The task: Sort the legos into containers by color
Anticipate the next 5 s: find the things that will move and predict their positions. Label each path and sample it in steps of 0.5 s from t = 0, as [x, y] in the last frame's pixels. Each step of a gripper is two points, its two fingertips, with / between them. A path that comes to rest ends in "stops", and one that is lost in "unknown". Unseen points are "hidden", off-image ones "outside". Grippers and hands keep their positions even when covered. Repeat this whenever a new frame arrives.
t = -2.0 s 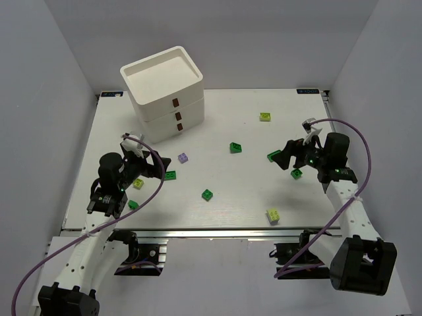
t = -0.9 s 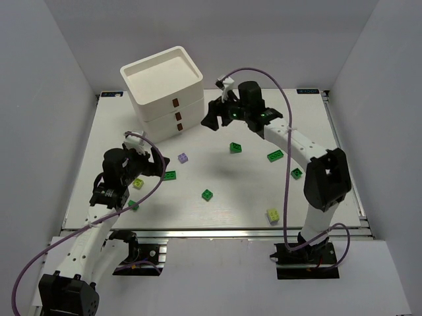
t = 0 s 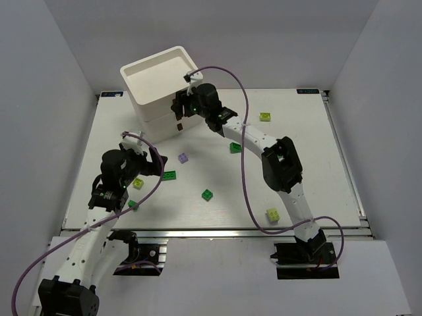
white drawer with brown tab: [167, 93] [166, 92] [167, 93] [175, 105] [177, 108] stops
robot's left gripper: [148, 153]/[166, 157] [147, 153]/[166, 157] [148, 153]/[166, 157] [151, 154]/[169, 159] [150, 158]/[165, 157] [135, 185]/[151, 172] [131, 186]/[145, 172] [133, 188]/[143, 177] [134, 175]/[140, 169] [153, 112]/[159, 108] [165, 103]/[177, 98]
robot's right gripper: [171, 107]/[182, 103] [175, 105]/[176, 104] [177, 107]/[177, 107] [189, 121]/[189, 121] [183, 142]/[195, 133] [204, 167]/[206, 158] [226, 168]/[231, 155] [231, 164]/[237, 152] [233, 163]/[238, 153] [236, 158]/[236, 158] [235, 164]/[241, 152]

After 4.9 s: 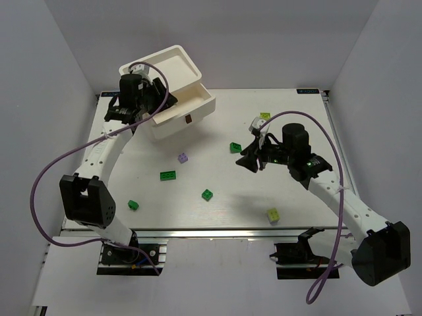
pale lime brick: [273, 215] [273, 215] [273, 215] [273, 215] [273, 215] [273, 215] [275, 214] [273, 207] [252, 183] [222, 163] [208, 158]
lavender brick: [272, 219] [272, 219] [272, 219] [272, 219] [272, 219] [272, 219] [274, 219] [272, 211] [249, 187] [216, 167] [202, 162]
robot's left gripper: [166, 104]/[176, 99] [168, 102]/[168, 102] [167, 154]/[180, 159] [161, 160]/[175, 167] [161, 162]/[175, 169] [161, 162]/[175, 169] [161, 162]/[175, 169] [161, 162]/[175, 169] [176, 167]/[184, 175] [185, 160]/[189, 170] [193, 157]/[196, 168]
robot's right gripper: [235, 161]/[240, 153] [242, 165]/[244, 161] [257, 191]/[268, 177] [269, 207]/[279, 195] [268, 216]/[278, 203] [268, 216]/[279, 204] [269, 217]/[277, 208] [272, 215]/[277, 209] [245, 181]/[249, 175] [214, 162]/[213, 155] [205, 156]/[202, 152]

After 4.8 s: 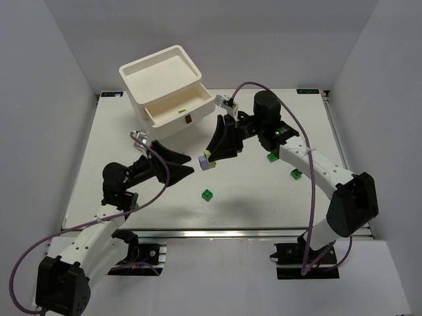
pale lime brick: [210, 159] [205, 158] [202, 157] [202, 158] [202, 158] [202, 156] [203, 145] [203, 135] [197, 113] [191, 102] [190, 107]
lavender brick: [204, 163] [200, 161] [196, 159] [196, 159] [196, 159] [196, 159] [192, 160] [187, 160] [183, 168] [183, 180] [189, 182]
robot's left gripper: [191, 158]/[194, 169] [195, 156]/[199, 167] [200, 159]/[203, 163] [198, 155]/[203, 161] [197, 155]/[203, 162] [196, 156]/[202, 163] [197, 158]/[200, 162] [188, 158]/[193, 161] [182, 168]/[188, 169] [176, 178]/[183, 178] [171, 181]/[186, 180]
robot's right gripper: [207, 159]/[204, 154] [201, 155]/[198, 151] [199, 157]/[197, 153] [199, 158]/[197, 153] [199, 158]/[198, 153] [200, 157]/[198, 152] [200, 156]/[198, 152] [199, 144]/[199, 139] [190, 100]/[194, 95] [187, 101]/[193, 97] [187, 101]/[195, 95]

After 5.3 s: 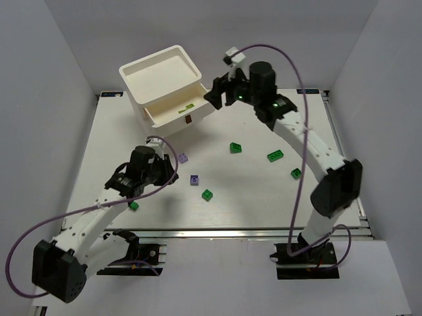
rectangular lime brick: hidden [265, 117] [265, 117] [265, 117] [265, 117] [264, 118] [237, 111] [198, 101] [179, 101] [172, 101] [172, 100]
robot's left gripper: [173, 176]/[178, 176] [153, 165]/[172, 167] [151, 166]/[170, 168] [151, 166]/[170, 168] [150, 166]/[170, 168] [149, 166]/[169, 167] [147, 164]/[167, 166] [144, 163]/[164, 165] [151, 162]/[166, 163] [173, 152]/[173, 152] [177, 126]/[177, 126]
robot's right gripper: [205, 96]/[218, 86] [252, 108]/[268, 105] [259, 110]/[275, 104] [258, 118]/[273, 114] [260, 117]/[271, 115] [258, 117]/[267, 116] [243, 105]/[251, 102] [191, 99]/[198, 92] [182, 107]/[192, 99] [221, 124]/[221, 124] [239, 162]/[239, 162]

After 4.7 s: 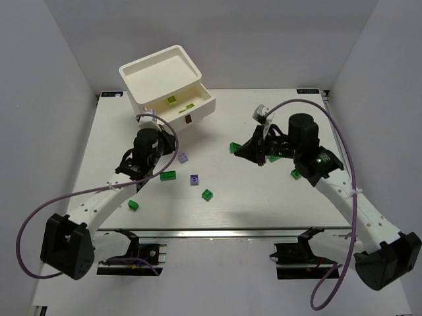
white drawer with brown tab: [177, 109] [176, 107] [173, 100] [168, 94] [166, 92] stops
robot's left gripper: [174, 137]/[174, 137] [180, 121]/[180, 121] [179, 111]/[179, 111] [172, 105]/[172, 105] [167, 103]/[171, 101] [164, 102]/[168, 100] [163, 108]/[176, 105] [153, 132]/[173, 134] [142, 163]/[163, 165] [132, 165]/[154, 166] [129, 166]/[152, 165]
robot's right gripper: [234, 152]/[234, 152] [240, 165]/[240, 165] [240, 164]/[240, 164] [240, 164]/[240, 164] [241, 164]/[241, 164] [241, 164]/[241, 164] [240, 164]/[240, 164] [232, 176]/[236, 165] [197, 150]/[207, 140] [180, 131]/[193, 125] [175, 123]/[186, 118]

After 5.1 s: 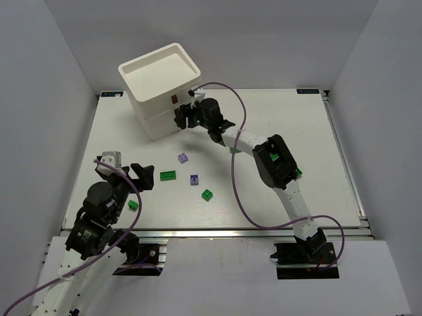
white drawer with brown tab: [168, 104] [168, 104] [168, 104] [170, 106] [176, 114] [181, 120] stops
small dark green brick: [133, 205] [133, 205] [133, 205] [133, 205] [133, 205] [133, 205] [133, 205] hidden [133, 205] [135, 202] [138, 189]
robot's left gripper: [129, 166]/[152, 165] [129, 166]/[151, 165] [128, 166]/[151, 165] [128, 166]/[150, 165] [129, 166]/[152, 165] [140, 170]/[161, 166] [145, 189]/[155, 180] [133, 206]/[147, 189] [131, 205]/[143, 189] [132, 205]/[141, 193] [134, 199]/[138, 195]
robot's right gripper: [175, 119]/[185, 115] [173, 116]/[183, 112] [176, 114]/[180, 113] [178, 115]/[178, 115] [188, 128]/[188, 128] [189, 149]/[200, 140] [209, 164]/[213, 153] [224, 172]/[225, 167] [229, 171]/[230, 165] [233, 168]/[234, 161] [235, 166]/[236, 160]

